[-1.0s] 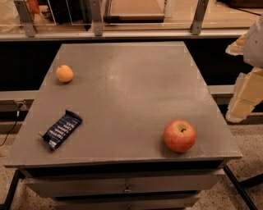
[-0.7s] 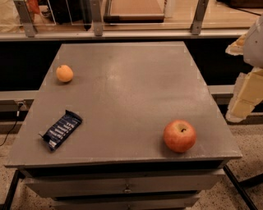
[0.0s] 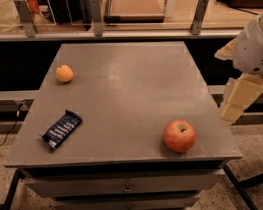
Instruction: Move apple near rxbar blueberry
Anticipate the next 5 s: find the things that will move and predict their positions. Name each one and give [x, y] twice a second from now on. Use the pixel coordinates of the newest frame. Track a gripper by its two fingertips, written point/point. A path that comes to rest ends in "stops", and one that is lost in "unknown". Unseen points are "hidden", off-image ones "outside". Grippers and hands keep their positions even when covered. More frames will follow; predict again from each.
red apple: [180, 136] [180, 136] [180, 136] [180, 136] [180, 136] [180, 136] [180, 136] [179, 134] [180, 132] [172, 131] [153, 121]
robot gripper with yellow fingers: [224, 123]/[216, 56] [217, 130]/[208, 65] [209, 141]/[200, 76] [201, 151]/[191, 84] [194, 157]/[183, 90] [187, 162]/[177, 94] [180, 158]/[173, 100] [176, 147]/[172, 111] [176, 144]/[171, 112] [169, 141]/[164, 110] [151, 129]/[144, 102]

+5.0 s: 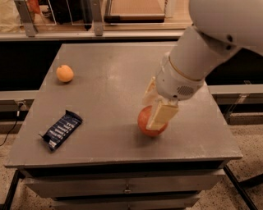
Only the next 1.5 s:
red apple: [153, 121] [113, 82] [80, 54] [62, 40]
robot gripper with yellow fingers: [151, 129]/[144, 102] [114, 112]/[111, 99] [96, 108]/[94, 98] [90, 109]/[88, 99]

